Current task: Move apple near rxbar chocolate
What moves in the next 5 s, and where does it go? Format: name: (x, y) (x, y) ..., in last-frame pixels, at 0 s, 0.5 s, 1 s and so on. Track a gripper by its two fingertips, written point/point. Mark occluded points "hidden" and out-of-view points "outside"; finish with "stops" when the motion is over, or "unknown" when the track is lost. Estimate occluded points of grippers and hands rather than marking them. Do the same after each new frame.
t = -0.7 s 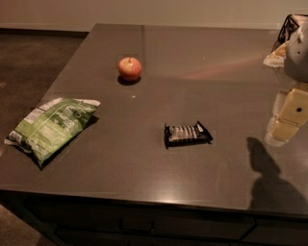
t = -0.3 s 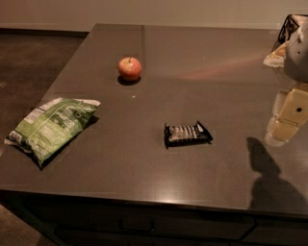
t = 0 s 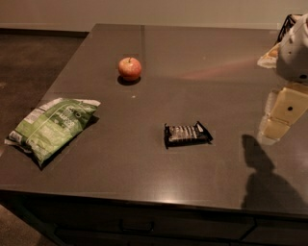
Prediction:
red apple: (130, 69) (130, 69) (130, 69) (130, 69) (130, 69) (131, 69) (132, 68) (135, 66) (146, 64) (161, 71) (179, 89)
robot gripper: (265, 142)/(259, 63) (221, 127)/(227, 62) (178, 111)/(194, 60) (143, 97)/(164, 56) (121, 88)/(144, 53) (109, 82)/(131, 52) (117, 78)/(132, 57) (124, 75)/(135, 59) (135, 73)/(146, 57) (151, 81)/(160, 63) (170, 102)/(177, 79)

